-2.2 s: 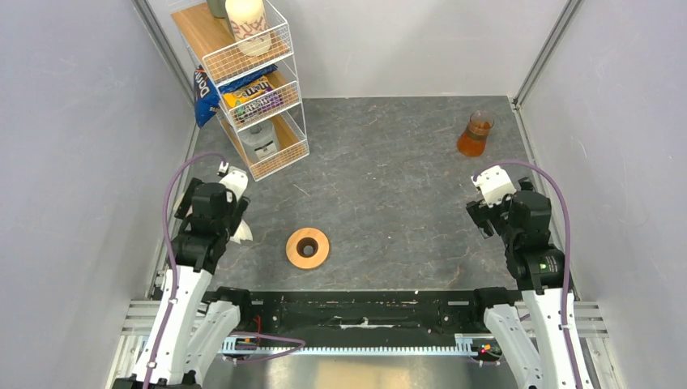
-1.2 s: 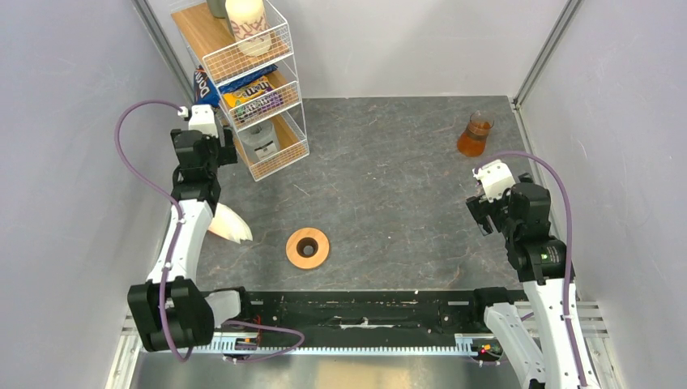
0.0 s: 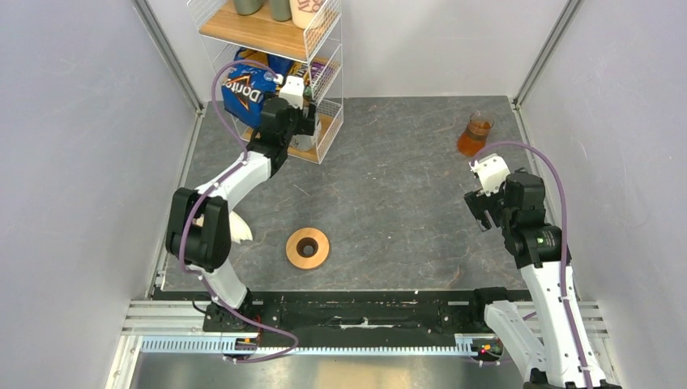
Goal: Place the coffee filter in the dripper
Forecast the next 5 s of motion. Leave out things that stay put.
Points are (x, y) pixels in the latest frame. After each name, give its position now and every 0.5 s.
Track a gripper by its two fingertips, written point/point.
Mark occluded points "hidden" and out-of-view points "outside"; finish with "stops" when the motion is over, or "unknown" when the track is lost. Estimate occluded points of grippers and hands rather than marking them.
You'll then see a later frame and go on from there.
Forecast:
amber glass carafe: (474, 134) (474, 134) (474, 134) (474, 134) (474, 133) (474, 132) (464, 135) (421, 157) (367, 183) (335, 191) (331, 192)
robot's left gripper: (283, 109)/(311, 114) (268, 122)/(299, 128) (268, 161)/(298, 169) (269, 169)/(298, 179) (270, 168)/(298, 177) (269, 170)/(296, 179) (267, 171)/(295, 180) (252, 172)/(280, 174) (242, 181)/(269, 178) (243, 193)/(268, 187) (249, 194)/(273, 187)
robot's right gripper: (486, 210)/(519, 195) (475, 193)/(508, 180) (482, 156)/(512, 151) (478, 153)/(504, 151) (474, 138)/(498, 135) (468, 135)/(492, 130) (460, 132)/(479, 124) (421, 152)/(434, 140) (364, 191)/(368, 171) (331, 195)/(329, 173) (325, 199)/(321, 173)

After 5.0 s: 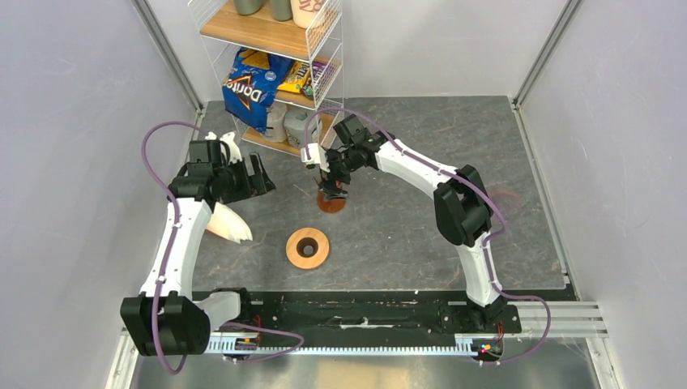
robot's left gripper: (249, 193)/(274, 187) (260, 182)/(281, 175) (290, 168)/(297, 163) (313, 168)/(318, 164) (313, 174)/(317, 171) (292, 175)/(309, 166) (260, 175)/(285, 178) (281, 214)/(295, 218) (289, 228)/(297, 231) (293, 234)/(298, 234) (296, 234)/(296, 234)
robot's right gripper: (326, 199)/(321, 173) (340, 180)/(346, 154) (360, 213)/(373, 204) (346, 195)/(356, 190) (343, 190)/(353, 185) (350, 187)/(367, 178) (400, 189)/(421, 177) (401, 207)/(420, 198) stops

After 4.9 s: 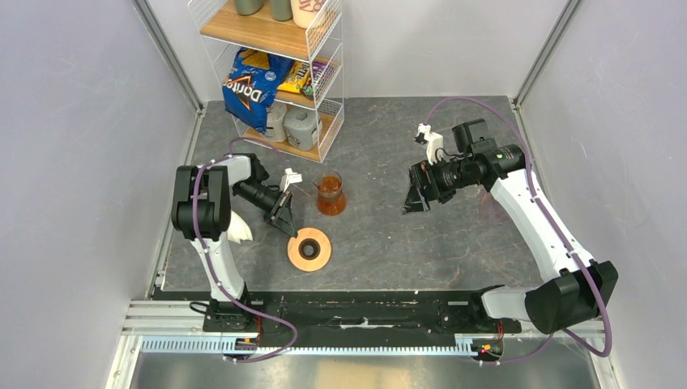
wooden dripper ring: (309, 249) (307, 242) (319, 213) (331, 172) (325, 168) (325, 176) stops
robot's left gripper: (296, 235)/(296, 235) (291, 230)/(291, 230) (302, 200)/(302, 200) (310, 170)/(310, 170) (304, 169)/(304, 169) (305, 175)/(305, 175) (305, 178)/(305, 178) (306, 179)/(306, 179) (307, 180)/(308, 179) (304, 186)/(307, 178) (301, 192)/(303, 189)

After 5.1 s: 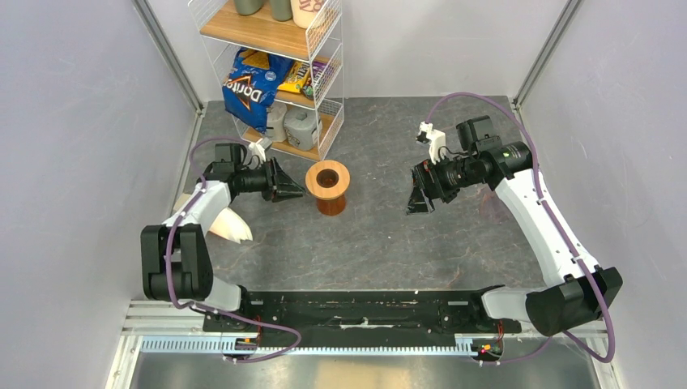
clear pink dripper cone: (499, 204) (499, 204) (499, 204) (499, 204) (499, 204) (499, 204) (496, 204) (479, 190) (431, 162) (367, 146) (332, 150)
robot's left gripper: (302, 194)/(305, 191) (313, 195)/(315, 192) (301, 201)/(311, 193) (288, 195)/(302, 199) (287, 198)/(302, 206) (284, 195)/(300, 204) (282, 195)/(299, 202) (281, 195)/(298, 201) (269, 180)/(291, 181) (247, 175)/(275, 171) (243, 184)/(271, 178)
robot's right gripper: (406, 211)/(423, 199) (406, 211)/(423, 199) (412, 213)/(430, 201) (458, 198)/(483, 191) (505, 197)/(527, 177) (502, 202)/(514, 177) (502, 197)/(508, 183) (504, 187)/(504, 187) (452, 148)/(452, 148) (386, 149)/(386, 149) (349, 153)/(349, 153)

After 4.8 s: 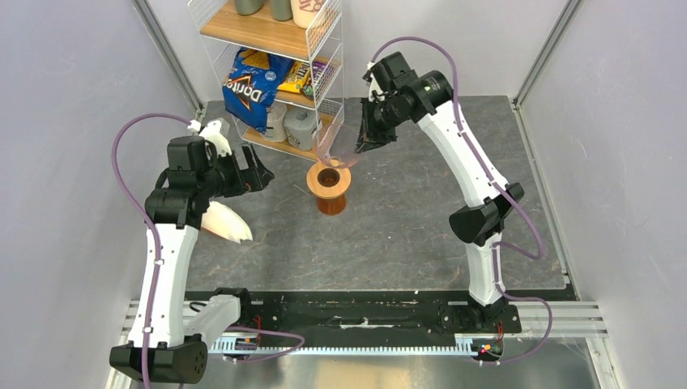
clear pink dripper cone: (336, 146) (327, 154) (328, 161) stops
robot's left gripper: (243, 180)/(271, 174) (242, 187)/(270, 181) (242, 189)/(270, 183) (241, 189)/(269, 183) (255, 175)/(281, 172) (274, 163)/(293, 159) (294, 168)/(304, 165) (304, 170)/(309, 169) (305, 165)/(309, 163) (308, 161)/(311, 161) (309, 160)/(311, 160)
robot's right gripper: (357, 150)/(357, 150) (347, 158)/(347, 158) (348, 166)/(348, 166) (341, 163)/(350, 165) (346, 140)/(369, 139) (352, 138)/(373, 132) (342, 153)/(357, 152) (341, 158)/(349, 158) stops

